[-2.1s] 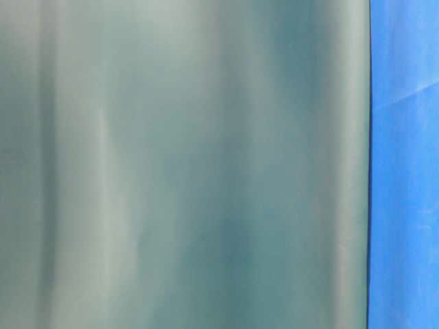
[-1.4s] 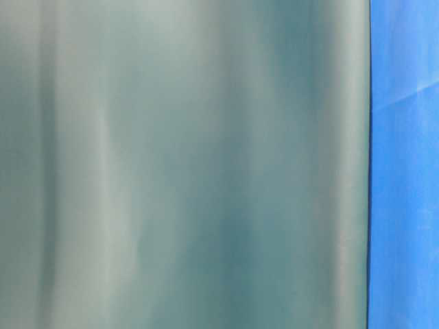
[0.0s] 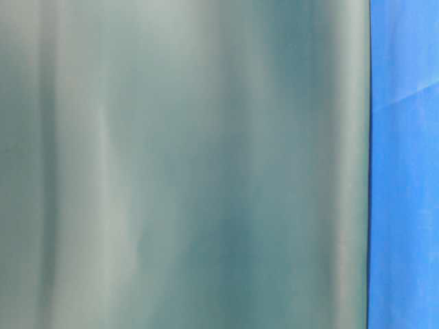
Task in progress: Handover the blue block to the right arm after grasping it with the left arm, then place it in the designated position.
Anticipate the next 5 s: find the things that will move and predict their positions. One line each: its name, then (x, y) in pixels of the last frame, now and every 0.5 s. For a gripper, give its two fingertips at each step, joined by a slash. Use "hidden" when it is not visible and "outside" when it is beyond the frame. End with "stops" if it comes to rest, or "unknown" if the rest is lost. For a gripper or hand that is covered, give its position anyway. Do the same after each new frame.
left gripper: outside (177, 221)/(187, 225) (181, 107)/(192, 124) (220, 65)/(225, 90) (285, 63)/(278, 89) (294, 62)/(283, 87) (294, 62)/(283, 87) (294, 62)/(283, 87) (325, 62)/(314, 87) (418, 62)/(403, 85) outside

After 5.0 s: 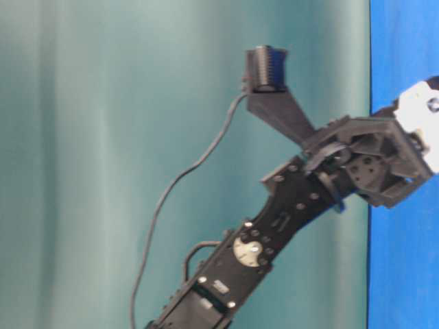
blue block: hidden hidden hidden hidden hidden (204, 125) (205, 126) (206, 126) (203, 128) (182, 151) (131, 226)
left gripper: outside outside outside outside outside (228, 109)/(224, 121) (229, 110)/(224, 122) (230, 110)/(225, 123) (226, 112)/(222, 124) (202, 133)/(203, 142) (139, 208)/(154, 206)

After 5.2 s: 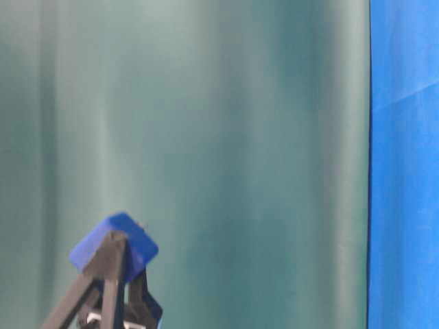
blue block: (114, 251) (113, 257) (112, 261) (110, 261) (109, 261) (109, 261) (109, 261) (109, 261) (110, 261) (106, 261) (106, 260)
left gripper: (118, 233)/(137, 228) (118, 241)/(137, 233) (117, 246)/(136, 236) stops
right gripper: outside outside outside outside outside outside outside (62, 53)/(156, 33) (63, 181)/(155, 157) (56, 284)/(147, 262) (74, 297)/(151, 280)

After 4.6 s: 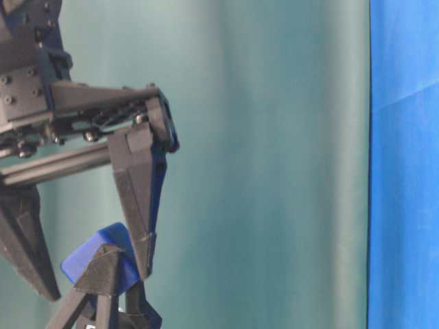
blue block: (105, 260) (106, 260) (109, 260) (107, 219) (106, 176) (102, 137) (97, 102) (94, 72) (105, 68) (120, 60) (142, 47)
left gripper: (112, 246)/(133, 237) (115, 246)/(134, 238) (119, 245)/(138, 237) (112, 258)/(135, 244) (105, 271)/(132, 252) (103, 276)/(132, 254) (105, 275)/(134, 254) stops
right gripper: (55, 299)/(145, 277) (78, 297)/(152, 280) (81, 295)/(155, 280) (83, 253)/(154, 235) (85, 210)/(152, 189) (84, 167)/(140, 150) (80, 123)/(120, 116) (80, 87)/(105, 89) (97, 84)/(110, 88) (115, 77)/(123, 82) (136, 64)/(150, 66)

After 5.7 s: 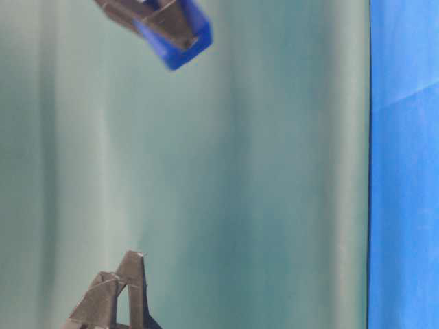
blue block: (173, 29) (189, 14) (198, 15) (292, 46) (402, 76) hidden hidden hidden hidden hidden hidden
right gripper: (165, 45)/(188, 45) (184, 32)/(209, 28) (193, 34)/(219, 29) (288, 69)/(320, 59) (396, 93)/(418, 84) outside outside outside (438, 114)/(438, 106) (393, 103)/(413, 96) (306, 77)/(328, 65)

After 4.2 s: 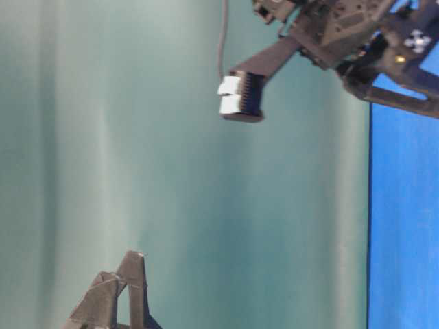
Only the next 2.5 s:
right gripper: (438, 114)/(438, 106) (363, 96)/(397, 89) (270, 65)/(283, 49) (176, 33)/(169, 8) (133, 36)/(121, 11) (119, 41)/(102, 12)

